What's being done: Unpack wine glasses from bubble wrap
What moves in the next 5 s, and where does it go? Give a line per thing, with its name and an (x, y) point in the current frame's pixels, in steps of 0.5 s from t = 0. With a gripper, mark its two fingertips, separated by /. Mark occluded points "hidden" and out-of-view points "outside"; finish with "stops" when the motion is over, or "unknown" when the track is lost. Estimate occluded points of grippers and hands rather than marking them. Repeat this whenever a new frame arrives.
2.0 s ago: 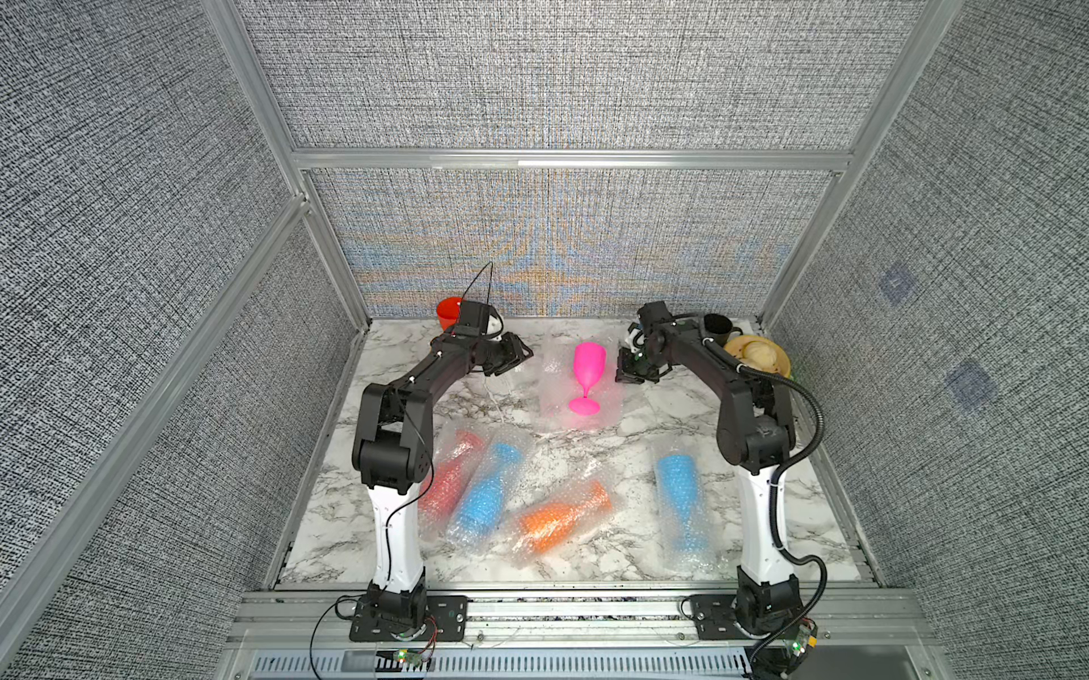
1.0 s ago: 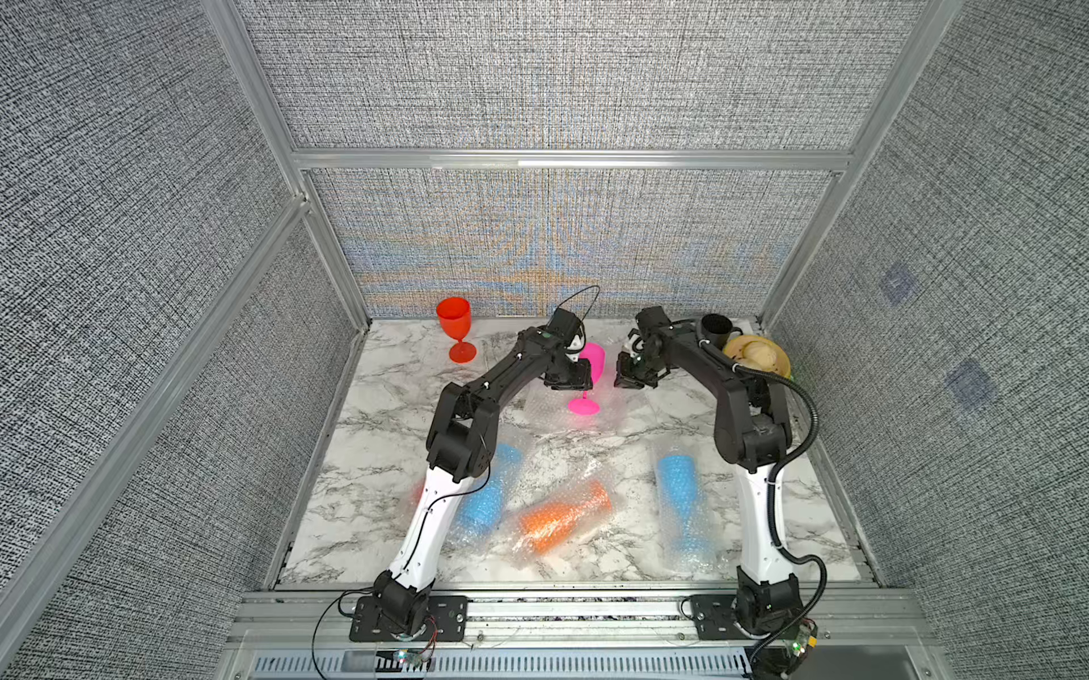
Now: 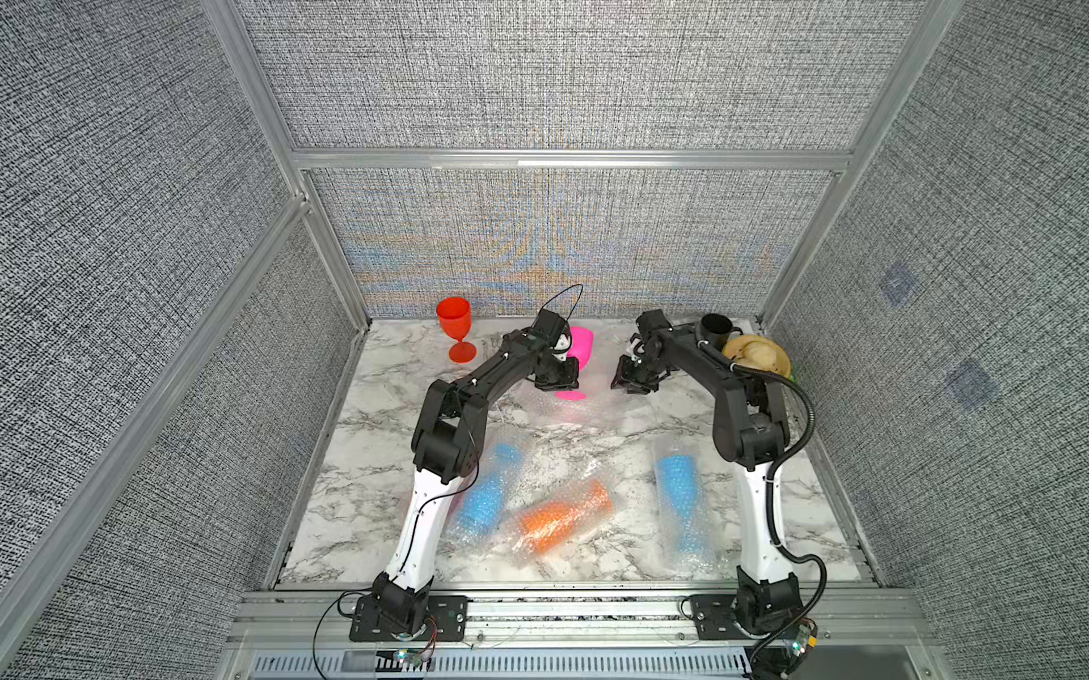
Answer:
pink wine glass: (577, 360) (568, 347) (578, 355) (584, 360) (584, 359) (585, 359) (588, 354) (616, 333) (662, 325) (675, 328) (677, 332)
robot's left gripper: (575, 386)/(577, 386) (567, 375)/(570, 375) (567, 375)/(570, 378) (570, 375)/(572, 378) (572, 373)/(574, 376) (572, 374)/(574, 377) (567, 367)/(579, 383) (528, 317)/(568, 335) (497, 352)/(536, 344) (518, 352)/(553, 345) (519, 352)/(554, 343)
robot's right gripper: (612, 386)/(625, 390) (611, 363)/(635, 372) (615, 334)/(631, 344) (611, 336)/(621, 340) (605, 345)/(609, 346) (607, 344)/(615, 346) (606, 343)/(607, 343) (651, 322)/(651, 323) (694, 322)/(695, 322) (702, 322)/(702, 322) (703, 329)/(703, 329)

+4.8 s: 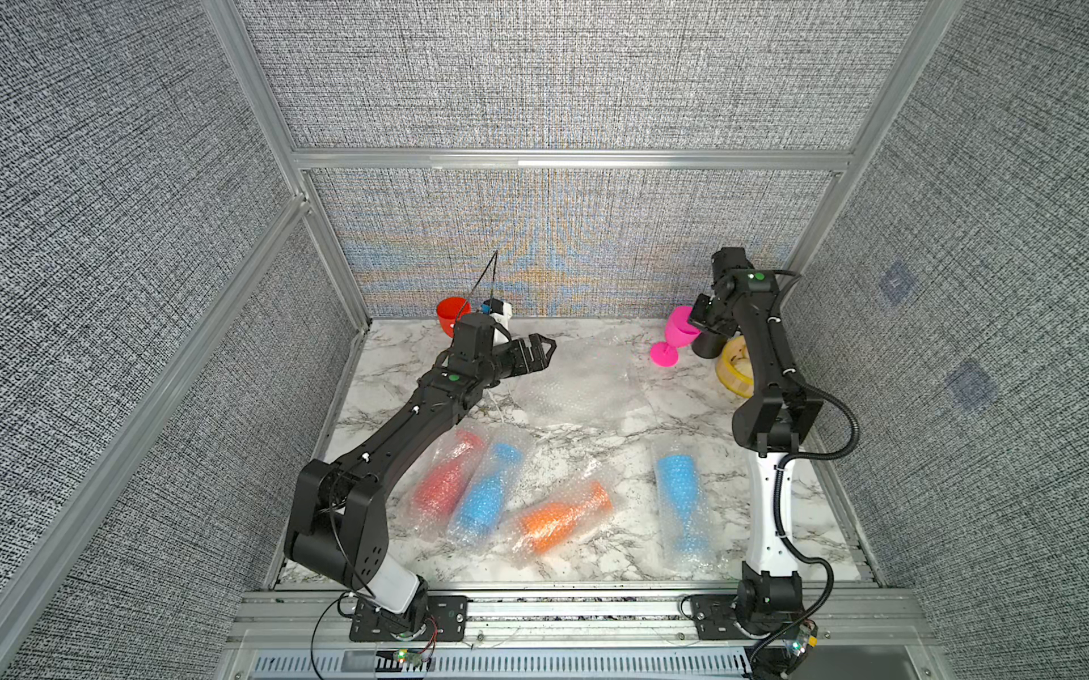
blue wine glass: (682, 503) (682, 503) (682, 503) (682, 503) (682, 503) (682, 503) (682, 505) (684, 506) (670, 472) (636, 387) (616, 392)
clear bubble wrap sheet: (684, 507) (684, 507) (684, 507) (684, 507) (684, 507) (684, 507) (684, 508) (686, 510) (671, 477) (636, 392) (616, 397)
robot's right gripper: (703, 328)/(703, 328) (699, 328)/(703, 330) (693, 316)/(706, 322) (691, 308)/(717, 321) (630, 414)/(665, 416) (648, 467)/(693, 464) (655, 461)/(701, 459) (653, 477)/(697, 478) (651, 444)/(685, 445) (612, 341)/(642, 348) (595, 362)/(623, 372)

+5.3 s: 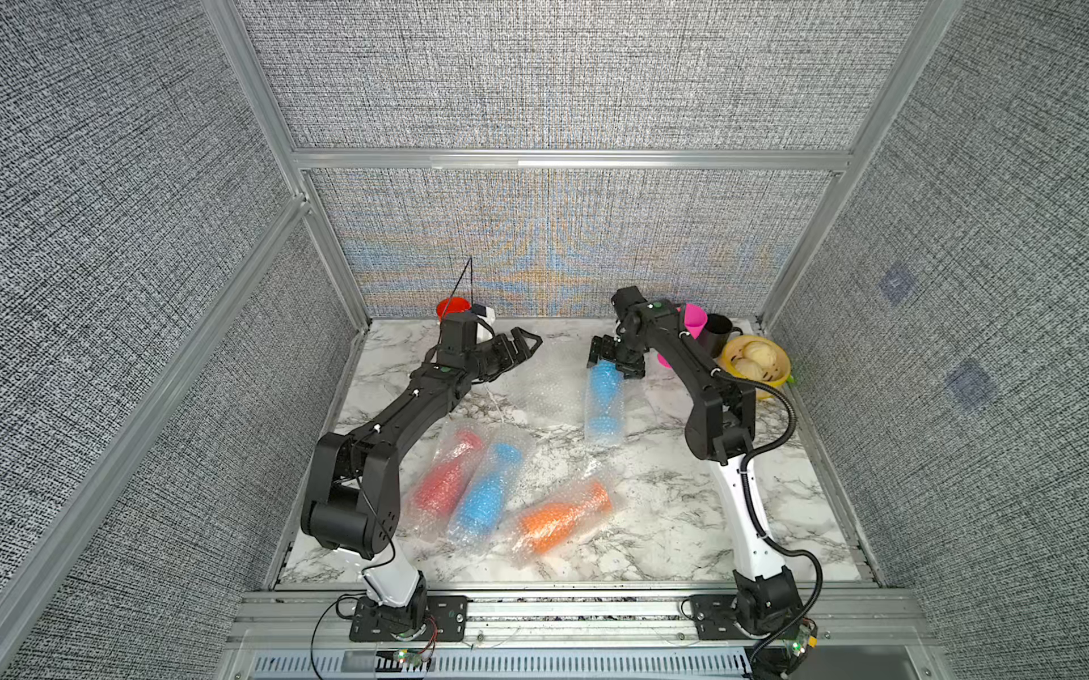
blue wine glass: (604, 394) (595, 393) (598, 393) (594, 393) (590, 392) (575, 391) stops
clear bubble wrap sheet: (604, 399) (596, 396) (598, 396) (595, 396) (592, 396) (578, 394) stops
robot's left gripper: (513, 358)/(540, 340) (534, 358)/(563, 345) (569, 380)/(601, 373) (568, 392)/(598, 385) (560, 392)/(591, 387) (553, 381)/(584, 375) (552, 394)/(579, 389) (553, 397)/(579, 392) (555, 398)/(580, 392) (555, 398)/(579, 393) (558, 383)/(586, 378)
robot's right gripper: (589, 365)/(621, 376) (609, 370)/(633, 379) (621, 385)/(629, 389) (609, 384)/(618, 388) (606, 386)/(614, 388) (579, 383)/(585, 385) (584, 381)/(587, 383) (581, 372)/(604, 377) (586, 384)/(604, 384) (598, 382)/(599, 382) (592, 377)/(592, 377)

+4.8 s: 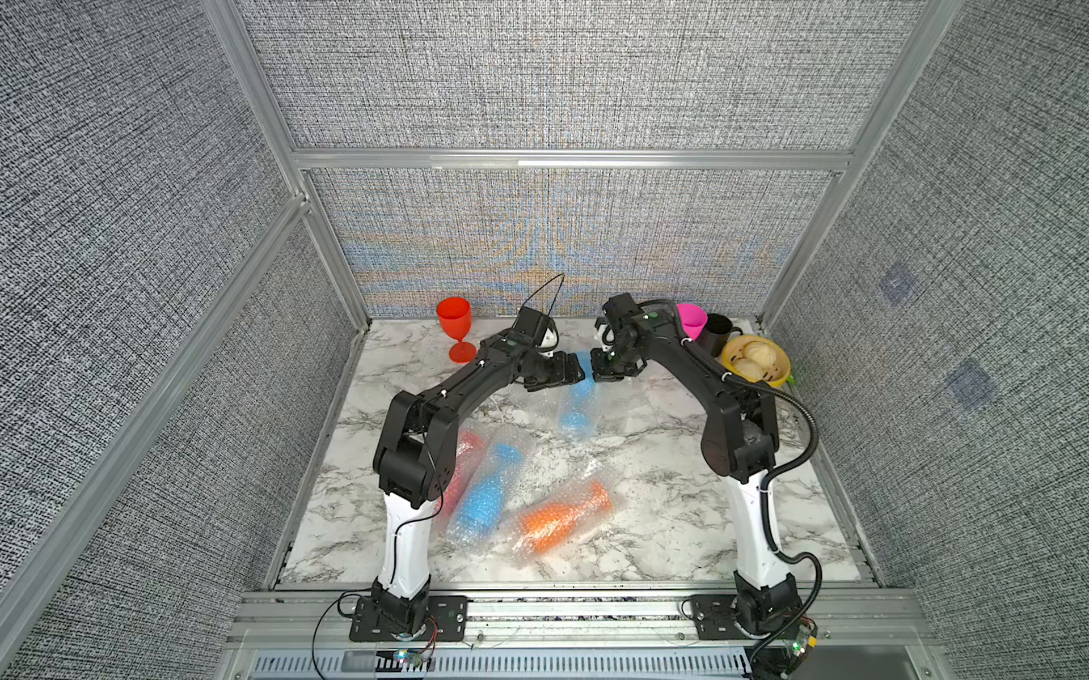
blue wine glass: (580, 389) (578, 389) (575, 389) (572, 388) (572, 384) (572, 384) (573, 385) (572, 379) (569, 362) (572, 355) (577, 357)
robot's left gripper: (554, 383)/(583, 377) (560, 396)/(582, 393) (568, 394)/(569, 393) (556, 392)/(557, 392) (527, 378)/(544, 371) (529, 361)/(548, 356) (556, 396)/(576, 395) (568, 407)/(576, 407) (569, 387)/(572, 386) (563, 386)/(566, 387) (564, 378)/(566, 380)
robot's right gripper: (596, 379)/(596, 379) (587, 376)/(587, 377) (592, 380)/(593, 380) (611, 384)/(611, 384) (611, 386)/(611, 386) (606, 382)/(616, 385) (609, 357)/(631, 363) (609, 361)/(630, 366) (611, 354)/(632, 360) (622, 331)/(637, 341) (613, 326)/(624, 334)

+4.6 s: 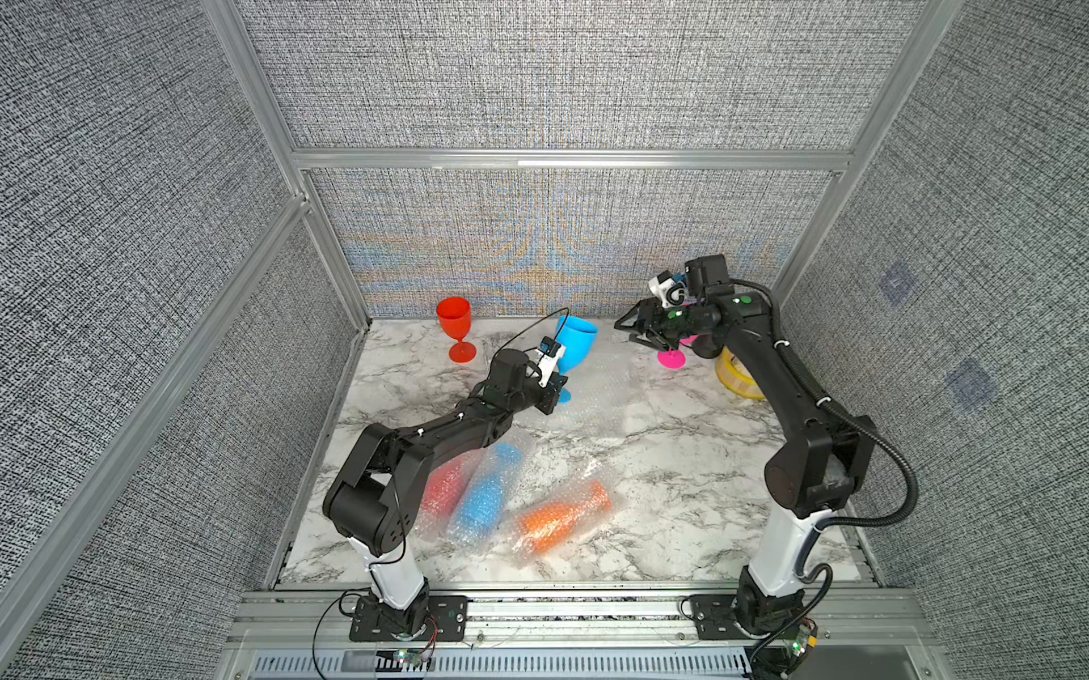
blue wine glass: (573, 354) (578, 359) (580, 361) (613, 360) (654, 356) stops
robot's left gripper: (563, 378)/(566, 380) (564, 376)/(567, 378) (564, 376)/(566, 379) (555, 351)/(574, 371) (511, 328)/(544, 338) (506, 332)/(540, 337) (510, 332)/(543, 338) (510, 332)/(544, 338) (509, 332)/(542, 337) (507, 333)/(540, 335) (512, 370)/(546, 375)
robot's right gripper: (616, 325)/(630, 336) (609, 334)/(621, 341) (602, 344)/(604, 345) (619, 340)/(619, 340) (686, 346)/(686, 346) (695, 342)/(696, 342) (693, 348)/(694, 348) (688, 343)/(688, 343) (678, 338)/(692, 342) (676, 333)/(698, 339) (604, 408)/(623, 402)

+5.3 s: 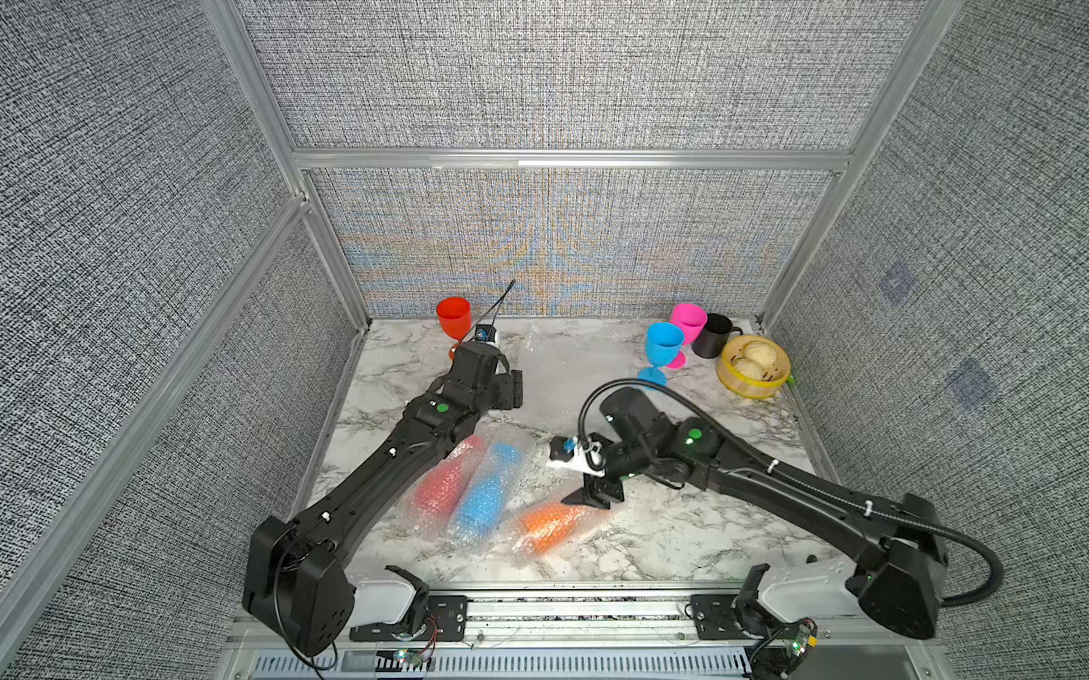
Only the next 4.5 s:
orange wine glass in bubble wrap: (563, 515) (566, 519) (567, 522) (579, 510) (585, 508) (591, 477) (595, 437) (592, 426) (590, 415) (589, 410)
robot's left gripper: (482, 375)/(519, 377) (474, 372)/(512, 373) (473, 372)/(510, 371) (476, 373)/(512, 372) (477, 374)/(513, 373) (476, 374)/(512, 373) (480, 374)/(516, 372) (488, 374)/(522, 372) (495, 377)/(530, 375) (516, 384)/(547, 383)
robot's right gripper: (563, 502)/(561, 467) (555, 549)/(539, 510) (543, 544)/(532, 510) (562, 519)/(559, 487) (559, 539)/(553, 493) (559, 484)/(567, 446) (571, 394)/(600, 388) (581, 373)/(618, 379) (582, 370)/(618, 376) (602, 376)/(616, 379)

